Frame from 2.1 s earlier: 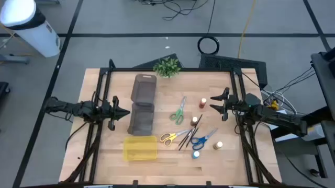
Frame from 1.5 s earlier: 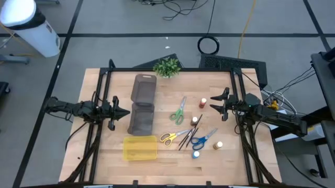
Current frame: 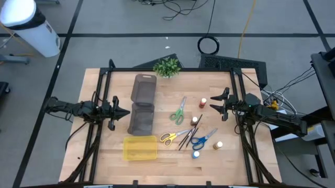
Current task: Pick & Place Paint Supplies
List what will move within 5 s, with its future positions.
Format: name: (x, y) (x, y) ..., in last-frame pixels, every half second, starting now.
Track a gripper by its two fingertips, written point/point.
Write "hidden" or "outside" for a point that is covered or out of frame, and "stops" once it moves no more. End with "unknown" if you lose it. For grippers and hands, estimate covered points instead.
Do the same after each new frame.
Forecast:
robot's right gripper: (209, 106)/(209, 100) (209, 106)/(209, 100) (209, 106)/(209, 100) (209, 106)/(209, 100) (210, 104)/(210, 99) (211, 108)/(209, 103) (204, 118)/(203, 108) (204, 109)/(209, 102) (201, 109)/(206, 102) (198, 105)/(202, 100) (196, 101)/(198, 98)

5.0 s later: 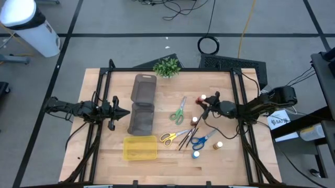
red paint bottle: (201, 99) (193, 96) (183, 97) (179, 98) (177, 107) (178, 108) (178, 110) (174, 106) (154, 89) (147, 84) (143, 83)
robot's left gripper: (130, 112)/(130, 113) (125, 105)/(125, 106) (128, 91)/(128, 92) (157, 94)/(158, 96) (176, 103)/(177, 112) (179, 104)/(180, 112) (179, 106)/(180, 112) (180, 105)/(181, 109) (159, 83)/(161, 87) (139, 76)/(142, 78) (141, 78)/(144, 80)
robot's right gripper: (196, 101)/(198, 98) (184, 101)/(186, 98) (181, 97)/(182, 94) (175, 101)/(176, 97) (175, 109)/(175, 105) (175, 112)/(175, 108) (175, 112)/(175, 108) (175, 112)/(175, 108) (176, 109)/(177, 103) (178, 107)/(179, 101) (178, 106)/(179, 101)

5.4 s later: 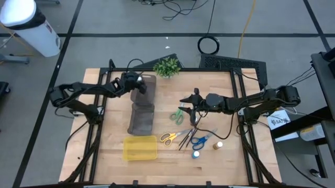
brown paint bottle: hidden hidden (194, 121) (194, 121) (194, 121) (192, 122) (189, 120) (183, 119) (180, 119) stops
robot's left gripper: (139, 77)/(144, 81) (136, 73)/(145, 80) (138, 83)/(146, 90) (140, 84)/(147, 92) (140, 84)/(148, 92) (140, 85)/(148, 92) (140, 87)/(148, 94) (152, 96)/(156, 105) (176, 113)/(178, 126) (182, 108)/(184, 121) (182, 111)/(184, 119)
robot's right gripper: (178, 107)/(179, 101) (182, 109)/(183, 102) (184, 111)/(185, 105) (201, 118)/(202, 113) (196, 125)/(197, 120) (190, 126)/(190, 121) (188, 123)/(188, 121) (181, 119)/(181, 117) stops

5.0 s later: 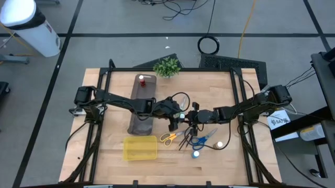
brown paint bottle: (181, 119) (174, 113) (168, 106) (158, 93) (151, 82) stops
green scissors: (179, 112) (179, 112) (179, 112) (179, 112) (179, 112) (179, 112) (179, 112) (179, 112) (179, 111) (192, 113) (201, 116)
dark thin paintbrush: (196, 126) (196, 126) (196, 126) (196, 126) (196, 126) (196, 126) (196, 126) (196, 126) (196, 126) (201, 127) (205, 128)
robot's left gripper: (182, 111)/(184, 119) (183, 114)/(183, 118) (167, 100)/(169, 104) (148, 81)/(151, 84) (151, 77)/(154, 80) (151, 78)/(154, 80) (150, 78)/(155, 82) (152, 77)/(157, 82) (156, 82)/(161, 86) (157, 83)/(162, 88) (158, 84)/(162, 89)
robot's right gripper: (181, 121)/(181, 118) (180, 121)/(181, 118) (183, 121)/(184, 117) (181, 119)/(182, 115) (181, 119)/(182, 115) (181, 119)/(182, 115) (181, 119)/(182, 115) (178, 119)/(179, 114) (179, 102)/(180, 99) (190, 102)/(191, 101) (197, 119)/(197, 119)

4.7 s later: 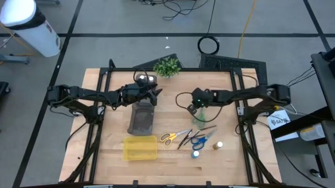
robot's left gripper: (158, 84)/(162, 89) (158, 85)/(162, 89) (158, 84)/(162, 89) (158, 86)/(163, 91) (159, 86)/(163, 92) (169, 106)/(171, 114) (186, 120)/(187, 129) (190, 121)/(190, 128) (190, 120)/(190, 128) (187, 120)/(188, 122) (187, 119)/(187, 119)
robot's right gripper: (191, 101)/(191, 101) (206, 123)/(206, 123) (194, 120)/(194, 120) (202, 110)/(202, 110) (209, 112)/(209, 112) (209, 112)/(209, 112) stops

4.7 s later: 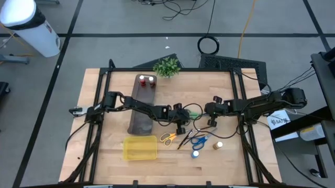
green scissors: (195, 115) (194, 114) (194, 115) (194, 114) (193, 114) (180, 108) (143, 110) (142, 115) (142, 118) stops
robot's left gripper: (187, 120)/(187, 120) (188, 117)/(188, 119) (187, 122)/(187, 124) (185, 118)/(186, 123) (184, 120)/(184, 120) (176, 113)/(176, 114) (143, 119)/(143, 120) (141, 125)/(142, 126) (140, 130)/(140, 131) (140, 127)/(141, 127) (142, 124)/(145, 127)
robot's right gripper: (207, 112)/(207, 112) (207, 112)/(207, 112) (207, 112)/(207, 112) (206, 113)/(206, 113) (205, 112)/(205, 112) (203, 108)/(203, 108) (203, 107)/(203, 107) stops

